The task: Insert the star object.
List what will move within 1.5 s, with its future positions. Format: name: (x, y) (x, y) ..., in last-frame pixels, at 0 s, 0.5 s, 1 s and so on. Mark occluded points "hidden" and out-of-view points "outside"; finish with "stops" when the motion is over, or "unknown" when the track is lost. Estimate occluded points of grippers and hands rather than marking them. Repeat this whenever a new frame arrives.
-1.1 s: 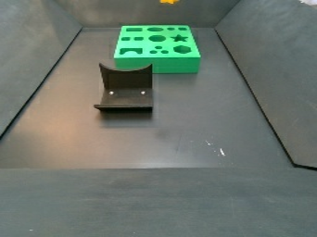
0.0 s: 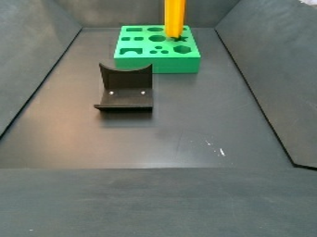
yellow star peg: (174, 18) (176, 20) (186, 20) (182, 20)

